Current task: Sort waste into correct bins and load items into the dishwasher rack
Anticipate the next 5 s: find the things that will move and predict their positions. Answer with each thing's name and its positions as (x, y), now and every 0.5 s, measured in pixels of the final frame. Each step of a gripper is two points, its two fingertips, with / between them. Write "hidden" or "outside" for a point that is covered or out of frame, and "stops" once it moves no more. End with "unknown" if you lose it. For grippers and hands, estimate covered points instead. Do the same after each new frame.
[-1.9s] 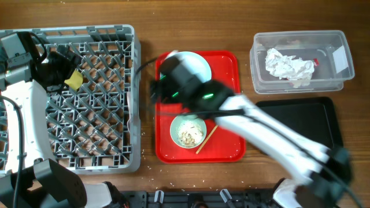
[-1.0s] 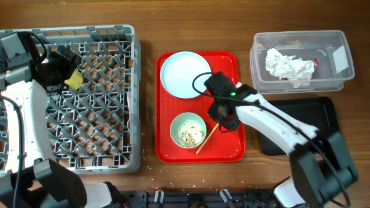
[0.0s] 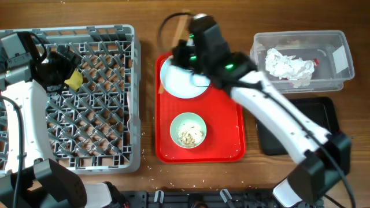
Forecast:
wooden chopstick: (173, 51) (119, 101) (121, 106) stops
light green bowl: (188, 130) (188, 130) (188, 130) (188, 130) (188, 130) (188, 130) (188, 130) (188, 130) (189, 129) (205, 120) (261, 102)
robot's right gripper: (172, 51)/(172, 52) (119, 96)/(119, 96) (116, 94)/(131, 96) (214, 45)/(239, 60) (187, 85)/(213, 87) (158, 142)/(174, 133) (168, 137)/(177, 131) (166, 134)/(174, 130) (174, 134)/(176, 134) (184, 130)/(184, 130) (241, 95)/(241, 95)

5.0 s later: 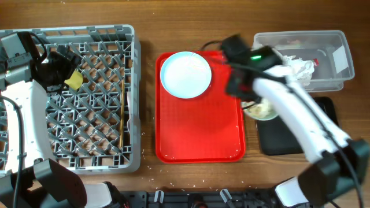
light green bowl: (261, 102) (286, 114) (291, 118) (297, 115) (299, 118) (302, 115) (305, 109) (305, 107) (293, 101) (279, 95) (255, 83)
robot's right gripper: (241, 95)/(241, 95) (278, 102)/(279, 102) (285, 107)/(285, 107) (300, 100)/(300, 100) (300, 103)/(300, 103) (310, 103)/(310, 104) (317, 96)/(316, 96) (318, 94)/(317, 94) (316, 93)/(316, 93) (285, 78)/(285, 79) (257, 70)/(257, 70)

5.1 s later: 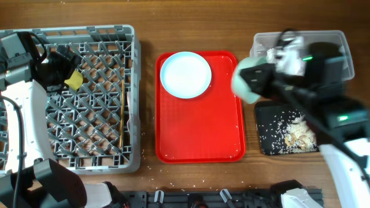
light green bowl: (250, 80) (181, 110) (177, 116) (176, 118) (176, 118) (176, 118) (176, 118) (177, 119) (180, 122) (182, 72) (79, 81)
robot's left gripper: (63, 83)/(78, 58) (63, 83)/(78, 58) (63, 83)/(78, 58) (70, 82)/(83, 56) (175, 87)/(196, 83) (200, 117)/(211, 118) (191, 113)/(200, 114) (192, 122)/(199, 122) (196, 122)/(196, 122) (196, 93)/(196, 93) (81, 69)/(81, 69)
robot's right gripper: (236, 72)/(236, 72) (164, 111)/(168, 110) (175, 80)/(205, 78) (300, 49)/(329, 70) stops

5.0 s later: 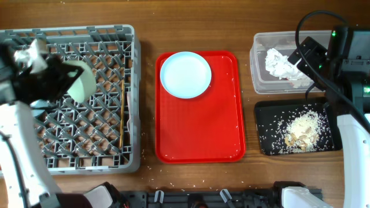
light green bowl: (79, 81) (76, 87) (68, 92) (62, 97) (62, 105) (62, 107) (62, 107) (62, 107) (60, 112) stops
robot's left gripper: (81, 69)/(81, 69) (71, 77)/(71, 77) (65, 84)/(65, 84) (65, 104)/(59, 88) (57, 118)/(49, 100) (57, 106)/(57, 106) (77, 100)/(77, 100) (55, 104)/(55, 104) (56, 112)/(56, 112) (143, 65)/(159, 63) (201, 75)/(217, 82)

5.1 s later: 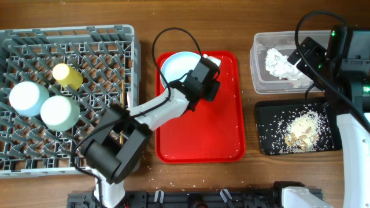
light blue plate: (186, 75) (187, 73) (183, 67) (130, 51) (115, 54) (126, 49) (128, 47) stops
robot's left gripper: (200, 77)/(216, 84) (207, 87)/(209, 88) (211, 73)/(211, 73) (128, 46)/(128, 46) (107, 43)/(107, 43) (108, 43)/(109, 39) (117, 105)/(126, 97) (109, 106)/(132, 102) (120, 104)/(146, 114) (103, 108)/(131, 109) (100, 110)/(128, 109)

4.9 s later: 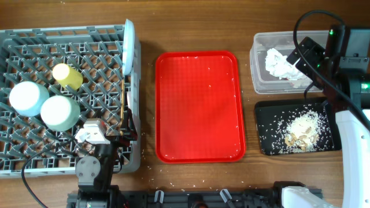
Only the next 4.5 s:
robot's right gripper: (298, 50)/(327, 71) (298, 50)/(327, 71) (288, 64)/(315, 77) (274, 100)/(301, 102) (263, 107)/(294, 104) stops

